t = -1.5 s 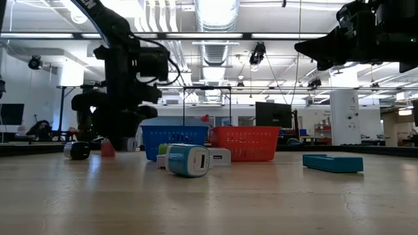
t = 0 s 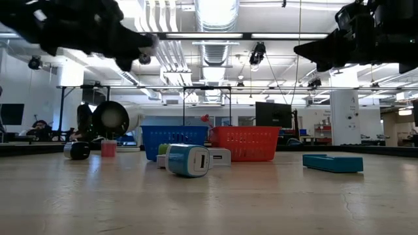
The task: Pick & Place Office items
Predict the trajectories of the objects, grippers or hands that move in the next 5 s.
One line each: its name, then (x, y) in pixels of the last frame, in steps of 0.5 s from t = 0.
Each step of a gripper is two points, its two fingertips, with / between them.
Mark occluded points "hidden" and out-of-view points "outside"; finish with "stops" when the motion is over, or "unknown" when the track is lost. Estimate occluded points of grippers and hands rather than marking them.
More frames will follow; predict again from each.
small translucent white box: (149, 44) (185, 75) (221, 105) (243, 123) hidden hidden hidden hidden hidden hidden hidden
robot's left gripper: (155, 50)/(152, 43) (223, 72)/(221, 68) (249, 122)/(248, 119) (244, 118)/(243, 109) (206, 35)/(201, 29) (141, 41)/(141, 41) (129, 75)/(129, 75) (128, 84)/(128, 84) (128, 91)/(128, 90) (129, 87)/(129, 87) (128, 94)/(128, 93)
robot's right gripper: (292, 50)/(292, 50) (292, 52)/(292, 52) (292, 52)/(292, 52) (292, 53)/(292, 53) (292, 55)/(291, 55) (292, 53)/(291, 54) (292, 53)/(292, 53) (292, 53)/(292, 53) (291, 61)/(291, 61) (277, 87)/(276, 87) (267, 103)/(263, 105)

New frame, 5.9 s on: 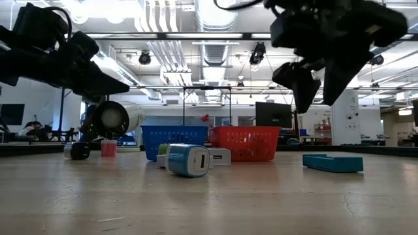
flat teal box: (332, 163) (332, 163) (332, 163) (333, 163) (317, 152) (304, 68) (305, 37) (313, 53) (262, 64) (202, 95) (187, 119)
robot's left gripper: (129, 89)/(129, 88) (129, 89)/(129, 88) (129, 89)/(129, 89) (129, 90)/(129, 89) (128, 90)/(128, 90) (128, 91)/(128, 91) (128, 91)/(128, 91) (128, 91)/(128, 91) (129, 92)/(128, 91) (128, 94)/(128, 94) (126, 100)/(126, 100)
robot's right gripper: (326, 105)/(302, 114) (331, 117)/(300, 127) (347, 148)/(308, 156) (354, 176)/(311, 173) (337, 170)/(306, 167) (291, 48)/(269, 64) (321, 18)/(305, 35) (319, 46)/(307, 60) (263, 47)/(259, 55) (191, 100)/(192, 101) (183, 116)/(184, 116)

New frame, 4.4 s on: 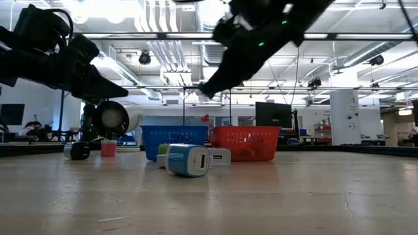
flat teal box: (206, 90) (185, 116) (195, 129) hidden hidden hidden hidden hidden hidden hidden hidden
small pink box: (108, 148) (108, 148) (108, 148) (108, 148) (108, 148) (108, 148) (108, 148) (115, 140) (125, 125) (134, 109) (141, 84)
robot's left gripper: (128, 93)/(128, 93) (126, 99)/(126, 99) (126, 100)/(126, 100) (125, 101)/(125, 100) (123, 109)/(123, 109) (114, 122)/(115, 120) (108, 139)/(109, 142) (109, 146)/(111, 151) (115, 143)/(115, 146) (137, 107)/(137, 107) (138, 85)/(137, 83)
robot's right gripper: (204, 91)/(203, 94) (181, 118)/(183, 117) (189, 106)/(191, 108) (199, 58)/(197, 65) (263, 26)/(263, 27) (296, 28)/(296, 28) (295, 34)/(295, 34) (295, 33)/(294, 33) (294, 33)/(294, 33) (294, 38)/(294, 38) (293, 41)/(293, 41)

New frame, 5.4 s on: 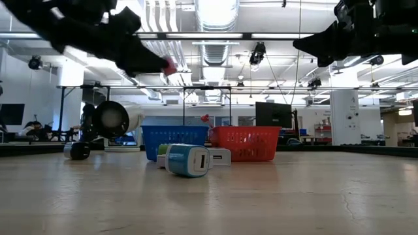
small pink box: (168, 66) (220, 103) (241, 126) hidden hidden hidden hidden hidden hidden hidden hidden
robot's left gripper: (167, 68)/(167, 65) (226, 104)/(225, 103) (242, 130)/(241, 130) (230, 96)/(226, 89) (167, 40)/(159, 33) (126, 59)/(126, 59) (122, 69)/(121, 68) stops
robot's right gripper: (292, 45)/(292, 45) (292, 46)/(292, 46) (292, 50)/(292, 50) (292, 49)/(292, 49) (292, 49)/(292, 49) (292, 48)/(292, 48) (292, 49)/(292, 49) (291, 59)/(291, 59) (278, 67)/(277, 66) (265, 89)/(256, 87) (269, 117)/(256, 120)

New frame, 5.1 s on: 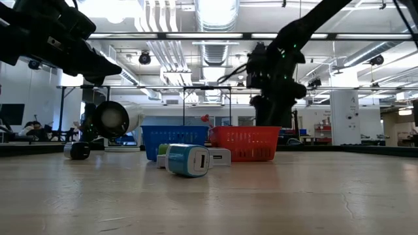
dark blue box: hidden hidden hidden hidden hidden (259, 56) (284, 42) (305, 39) (312, 50) (278, 52) (237, 71)
robot's left gripper: (121, 71)/(120, 71) (120, 76)/(119, 76) (119, 79)/(118, 79) (118, 83)/(117, 82) (117, 85)/(117, 84) (118, 84)/(117, 84) (119, 80)/(118, 80) (121, 75)/(120, 74) stops
robot's right gripper: (270, 124)/(256, 127) (262, 136)/(249, 138) (264, 155)/(252, 157) (258, 148)/(248, 148) (253, 146)/(252, 146) (249, 92)/(248, 93) (280, 39)/(279, 41) (303, 46)/(303, 47) (306, 50)/(305, 51) (284, 55)/(284, 56) (221, 74)/(221, 75)

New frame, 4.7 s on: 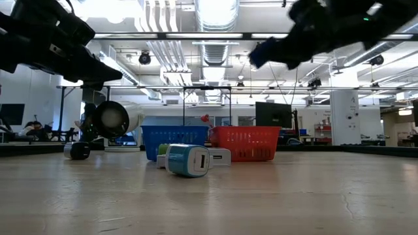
dark blue box: (264, 53) (219, 83) (182, 107) (178, 109) (178, 119) hidden hidden hidden hidden hidden hidden
robot's left gripper: (122, 76)/(121, 75) (122, 76)/(121, 75) (122, 76)/(121, 76) (121, 77)/(121, 76) (121, 77)/(121, 76) (121, 77)/(121, 76) (121, 77)/(121, 76) (121, 77)/(121, 76) (123, 78)/(123, 78) (116, 81)/(115, 80) (111, 108)/(97, 107)
robot's right gripper: (260, 56)/(259, 57) (201, 82)/(200, 83) (179, 115)/(179, 116) (177, 115)/(177, 115) (175, 125)/(175, 125) (176, 123)/(175, 125) (196, 18)/(193, 23) outside (315, 21)/(315, 21) (315, 24)/(315, 24) (314, 31)/(314, 31)

